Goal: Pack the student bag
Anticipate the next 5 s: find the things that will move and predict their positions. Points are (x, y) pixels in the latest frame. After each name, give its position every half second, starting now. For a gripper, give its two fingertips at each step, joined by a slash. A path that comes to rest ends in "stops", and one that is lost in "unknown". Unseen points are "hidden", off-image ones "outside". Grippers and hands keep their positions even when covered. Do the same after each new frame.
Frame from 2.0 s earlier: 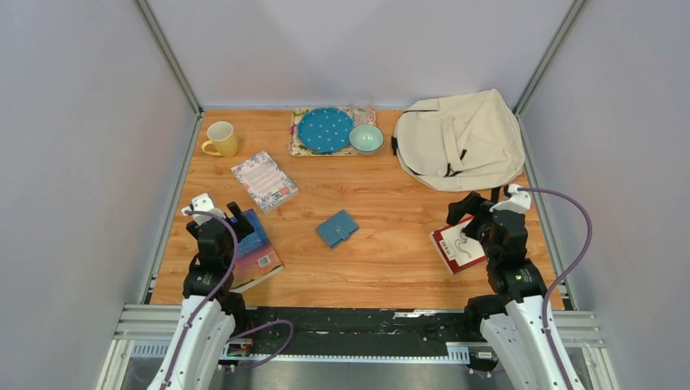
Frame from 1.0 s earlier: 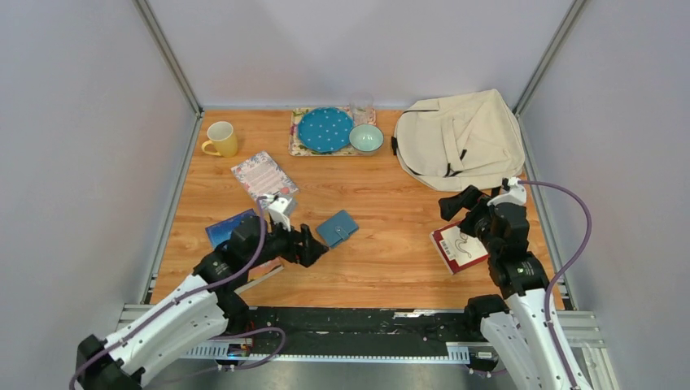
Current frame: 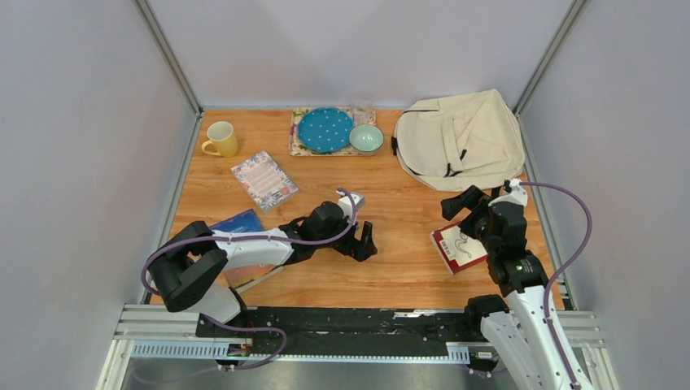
cream backpack: (459, 140) (459, 140) (459, 140) (459, 140) (459, 140) (459, 140) (459, 140) (459, 139) (476, 142) (477, 169) (466, 186)
blue and orange book: (245, 250) (245, 250) (242, 250) (235, 249) (227, 249) stops
robot's left gripper: (355, 239)/(376, 250) (321, 216)/(344, 220) (307, 220)/(331, 224) (283, 248)/(308, 249) (256, 255)/(285, 253) (268, 249)/(295, 249) (269, 247)/(296, 248) (270, 247)/(297, 247) (273, 245)/(299, 245) (276, 237)/(302, 237) (278, 230)/(303, 230)
robot's right gripper: (443, 201)/(468, 216) (446, 203)/(472, 217) (447, 204)/(474, 218) (445, 203)/(472, 218) (472, 192)/(491, 216) (483, 170)/(497, 195) (485, 171)/(494, 187) (493, 176)/(493, 176) (515, 147)/(515, 147) (515, 143)/(515, 143) (478, 156)/(478, 156)

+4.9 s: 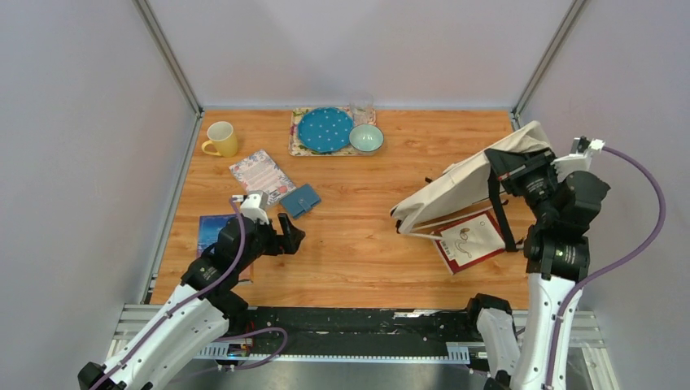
cream backpack: (472, 184) (428, 197) (384, 211) (357, 220) (359, 223) stops
small teal wallet: (301, 200) (292, 203) (283, 206) (276, 209) (274, 210) stops
robot's left gripper: (277, 231)/(303, 232) (282, 224)/(306, 224) (274, 221)/(299, 220) (290, 235)/(314, 237) (305, 252)/(325, 257) (318, 259)/(339, 268) (325, 261)/(345, 270) (334, 262)/(354, 272) (346, 271)/(357, 277) (353, 275)/(358, 278) (357, 277)/(357, 277)
robot's right gripper: (488, 149)/(488, 149) (425, 148)/(425, 148) (396, 193)/(396, 193) (403, 244)/(405, 245) (403, 252)/(420, 263) (403, 249)/(423, 262) (398, 244)/(414, 254) (409, 243)/(409, 243) stops

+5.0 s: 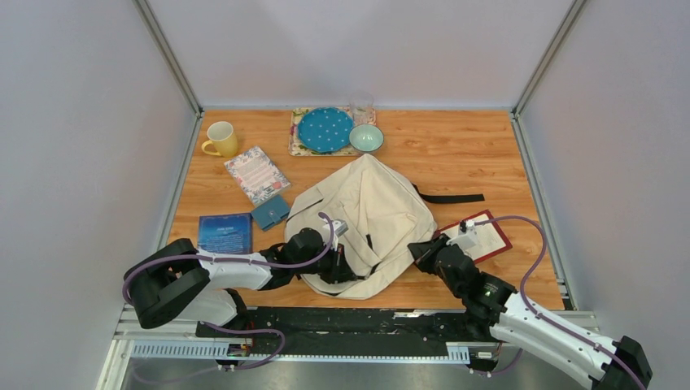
cream backpack: (360, 226) (380, 214) (378, 215) (374, 216) stops
robot's left gripper: (356, 277)/(356, 277) (345, 280)/(345, 280) (337, 283)/(337, 283) (334, 279)/(334, 279) (333, 279)/(333, 279) (333, 275)/(333, 275) (334, 273)/(334, 273) (337, 278)/(337, 278) stops
robot's right gripper: (410, 245)/(410, 245) (430, 235)/(430, 235) (422, 216)/(439, 231) (415, 231)/(435, 250) (397, 250)/(419, 266) (425, 242)/(441, 261) (418, 254)/(434, 270) (380, 261)/(397, 278) (369, 260)/(381, 282) stops

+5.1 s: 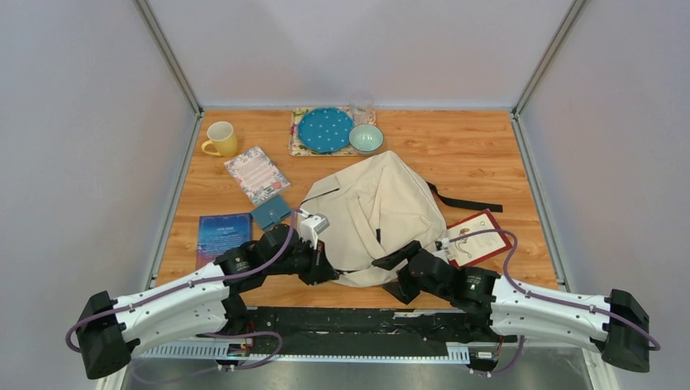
cream backpack: (372, 220) (371, 220) (371, 220) (370, 220) (371, 220) (376, 217) (366, 219) (361, 221) (357, 223) (357, 224) (360, 228)
robot's left gripper: (339, 276)/(339, 276) (336, 273)/(336, 273) (340, 277)/(340, 277) (343, 279)/(343, 279) (345, 280)/(345, 280) (326, 273)/(326, 273) (317, 280)/(317, 280) (325, 287)/(325, 287) (329, 288)/(329, 288) stops
robot's right gripper: (374, 263)/(383, 284) (388, 264)/(395, 285) (373, 272)/(385, 292) (354, 263)/(366, 284) (361, 270)/(361, 270) (397, 250)/(397, 250) (409, 239)/(409, 239) (401, 229)/(429, 238) (374, 272)/(392, 289) (357, 269)/(370, 287) (381, 261)/(381, 261)

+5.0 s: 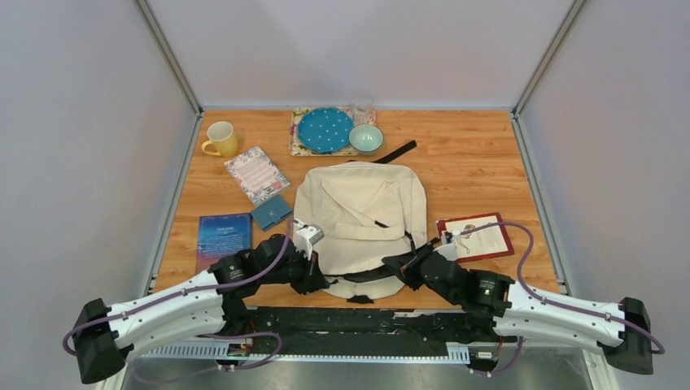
robot's left gripper: (329, 285)/(329, 285) (302, 261)/(302, 261) (311, 273)/(311, 273) (320, 276)/(320, 276) (324, 278)/(324, 278) (319, 276)/(319, 276) (302, 259)/(302, 259) (284, 253)/(303, 259) (260, 245)/(287, 250) (215, 234)/(242, 223) (202, 257)/(223, 238)
robot's right gripper: (385, 260)/(385, 260) (403, 252)/(403, 252) (386, 248)/(399, 263) (357, 272)/(372, 293) (342, 264)/(359, 285) (354, 273)/(354, 274) (347, 275)/(347, 275) (345, 264)/(359, 280) (343, 259)/(366, 267) (318, 245)/(348, 245) (277, 256)/(306, 250)

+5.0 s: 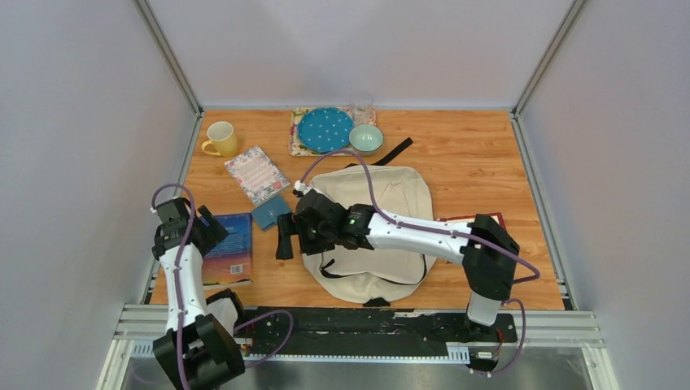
blue and orange book: (224, 249) (224, 249) (227, 248) (245, 242) (251, 239) (253, 236) (250, 233) (253, 224) (269, 215) (283, 216) (292, 232)
robot's left gripper: (201, 255)/(223, 236) (185, 258)/(208, 239) (201, 261)/(220, 244) (221, 254)/(236, 239) (228, 251)/(237, 243) (234, 239)/(239, 235) (233, 236)/(233, 236) (242, 212)/(242, 212) (259, 194)/(259, 194) (269, 206)/(269, 206) (275, 225)/(275, 225)
robot's right gripper: (279, 254)/(307, 248) (275, 270)/(302, 263) (265, 263)/(291, 257) (254, 252)/(278, 248) (256, 252)/(279, 249) (259, 251)/(281, 249) (257, 254)/(281, 251) (280, 234)/(302, 232) (296, 225)/(317, 227) (292, 221)/(310, 230) (299, 231)/(318, 241)

